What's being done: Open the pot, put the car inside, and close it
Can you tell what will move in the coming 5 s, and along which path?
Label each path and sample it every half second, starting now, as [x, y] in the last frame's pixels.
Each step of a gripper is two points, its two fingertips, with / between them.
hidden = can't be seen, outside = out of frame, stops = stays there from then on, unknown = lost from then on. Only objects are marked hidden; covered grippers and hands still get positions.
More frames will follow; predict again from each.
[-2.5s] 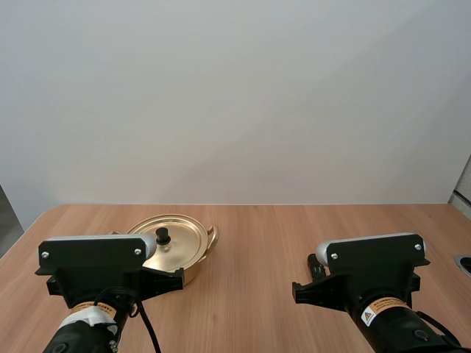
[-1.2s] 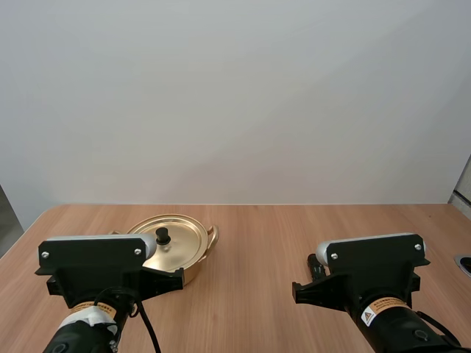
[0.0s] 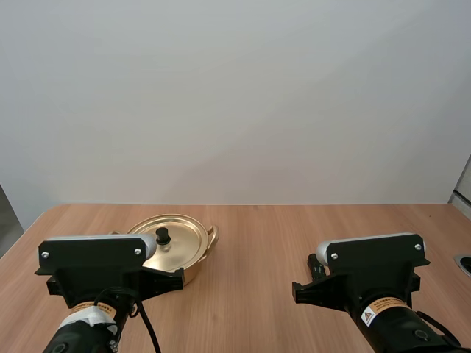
robot's left gripper: [138, 249]/[138, 249] [138, 248]/[138, 248] [123, 205]/[123, 205] [110, 152]/[110, 152] [113, 151]/[113, 151] [130, 180]/[130, 180] [144, 168]/[144, 168] [158, 121]/[158, 121] [157, 111]/[157, 111] [143, 130]/[143, 130] [155, 168]/[155, 168]
robot's right gripper: [334, 261]/[334, 261] [333, 261]/[333, 261] [338, 229]/[338, 229] [363, 174]/[363, 174] [395, 146]/[395, 146] [391, 145]/[391, 145] [413, 139]/[413, 139] outside [365, 47]/[365, 47] [317, 149]/[317, 149] [313, 211]/[313, 211]

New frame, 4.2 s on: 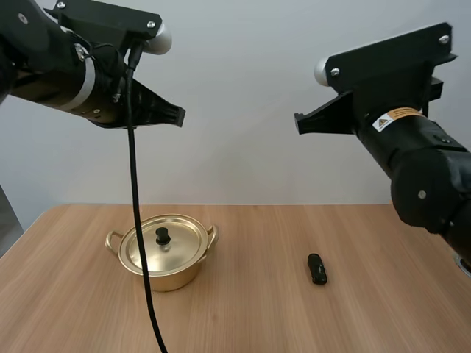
robot's left gripper: [144, 116]/[144, 116] [147, 129]/[147, 129] [157, 190]/[157, 190] [153, 189]/[166, 193] [146, 221]/[176, 232] [150, 231]/[179, 240] [149, 231]/[178, 241] [152, 231]/[179, 241] [152, 231]/[179, 242] [154, 233]/[177, 243] [160, 235]/[170, 240]
robot's right gripper: [336, 91]/[336, 91] [314, 170]/[314, 170] [314, 233]/[314, 233] stops

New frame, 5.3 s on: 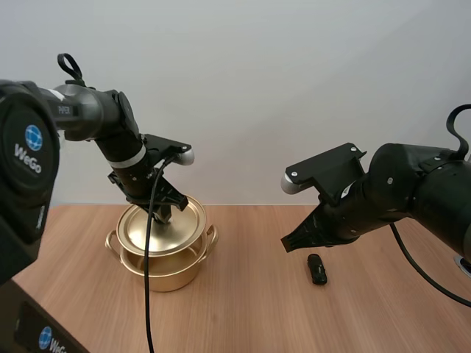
gold pot lid with black knob: [161, 225] [144, 86] hidden hidden hidden hidden hidden hidden hidden hidden hidden
black toy car: [317, 269] [317, 269] [317, 269] [317, 269] [317, 269] [317, 269] [317, 269] [317, 269] [317, 269] [317, 269] [316, 247]
robot's left gripper: [158, 211]/[169, 216] [136, 62]/[151, 68] outside outside outside outside outside outside outside outside outside
robot's right gripper: [314, 233]/[314, 233] [314, 234]/[314, 234] [314, 235]/[314, 235] [317, 210]/[317, 210] [318, 217]/[318, 217] [327, 265]/[330, 265] [306, 267]/[334, 260] [300, 260]/[327, 254] [301, 270]/[328, 263] [302, 267]/[327, 260] [308, 268]/[322, 264]

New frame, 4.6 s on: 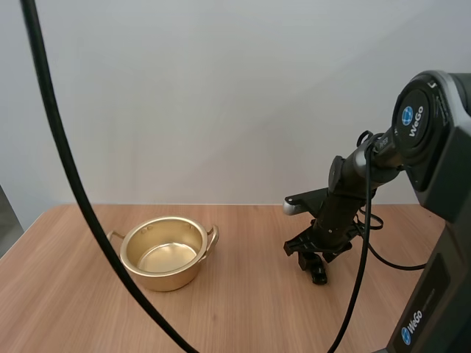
black toy car: [317, 269] [315, 241] [314, 213] [304, 172] [266, 78] [195, 130] [168, 200] [169, 235] [175, 252] [171, 254] [173, 259]
robot's right gripper: [302, 267]/[327, 260] [309, 269]/[323, 264] [307, 254]/[322, 250] [295, 155]/[311, 152] [245, 58]/[262, 57] [174, 124]/[188, 120] [145, 201]/[157, 193] [155, 249]/[166, 239] [160, 256]/[169, 245] [153, 257]/[163, 246] [156, 263]/[165, 252]

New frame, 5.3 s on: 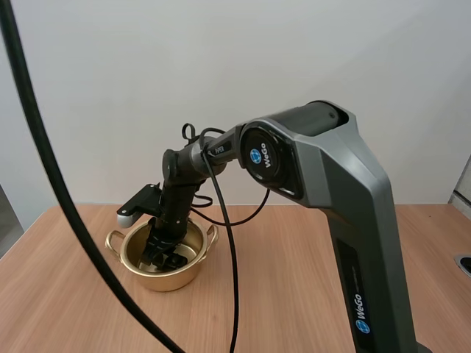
gold pot lid with black knob: hidden hidden hidden hidden hidden hidden hidden hidden [139, 165] [159, 211] [161, 223]
robot's left gripper: outside outside outside outside outside outside outside outside/[87, 7] [138, 205]/[153, 210] [156, 202]/[169, 206] [157, 221]/[170, 225]
robot's right gripper: [159, 269]/[168, 258] [156, 274]/[171, 254] [147, 243]/[163, 222] [188, 134]/[189, 134] [304, 54]/[304, 54] [334, 74]/[334, 74] [337, 125]/[337, 125] [335, 129]/[335, 129] [332, 133]/[332, 133] stops

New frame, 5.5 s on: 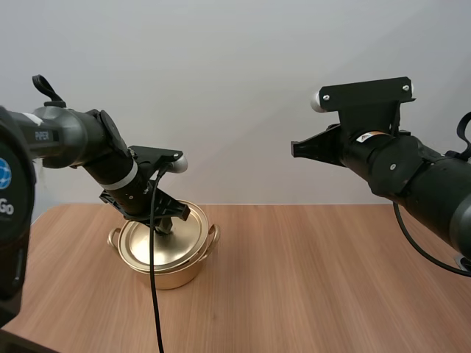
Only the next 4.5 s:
gold pot lid with black knob: [163, 235] [163, 238] [162, 242] stops
robot's left gripper: [158, 226]/[170, 230] [156, 228]/[168, 232] [158, 235]/[169, 239] [157, 235]/[169, 238] [151, 233]/[176, 239] [137, 183]/[166, 190] [93, 100]/[132, 97] [77, 128]/[122, 128] [69, 160]/[119, 160] [74, 146]/[126, 146]
robot's right gripper: [331, 134]/[331, 134] [331, 134]/[331, 134] [331, 135]/[331, 135] [331, 135]/[331, 135] [331, 135]/[331, 135] [331, 135]/[331, 135] [328, 161]/[328, 161] [344, 186]/[344, 186] [344, 190]/[344, 190] [347, 186]/[347, 186]

